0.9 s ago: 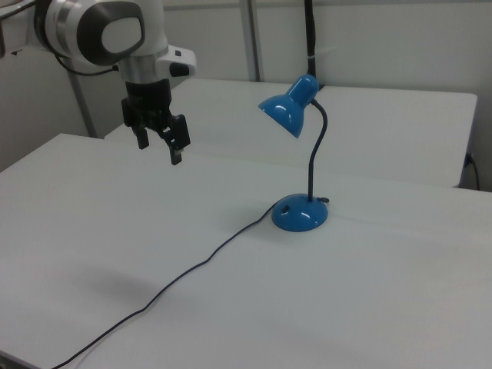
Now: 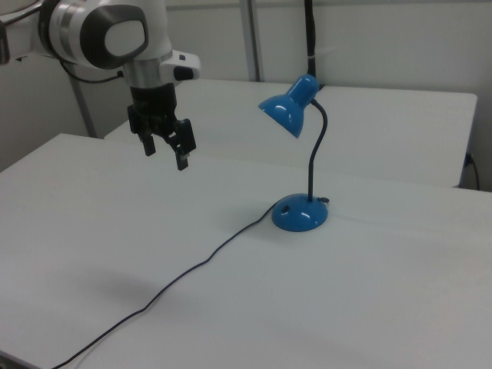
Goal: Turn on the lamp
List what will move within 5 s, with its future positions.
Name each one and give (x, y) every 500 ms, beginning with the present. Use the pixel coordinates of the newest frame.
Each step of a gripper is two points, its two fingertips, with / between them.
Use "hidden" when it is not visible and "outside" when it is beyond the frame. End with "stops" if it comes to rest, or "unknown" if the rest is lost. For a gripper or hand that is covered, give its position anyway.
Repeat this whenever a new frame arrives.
gripper: (182, 168)/(153, 155) (175, 169)/(161, 164) (187, 157)/(186, 157) (209, 165)/(209, 165) (228, 184)/(228, 184) (260, 197)/(260, 196) (283, 196)/(283, 196) (287, 206)/(287, 206) (288, 205)/(288, 205) (292, 201)/(292, 200) (293, 198)/(292, 198)

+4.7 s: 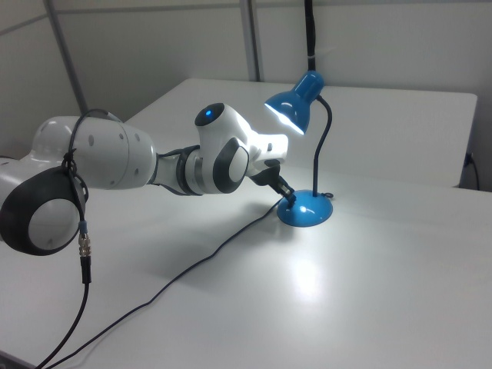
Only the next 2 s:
gripper: (293, 200)/(293, 200) (285, 195)/(285, 195) (247, 189)/(247, 189) (200, 183)/(200, 182) (166, 177)/(159, 175)

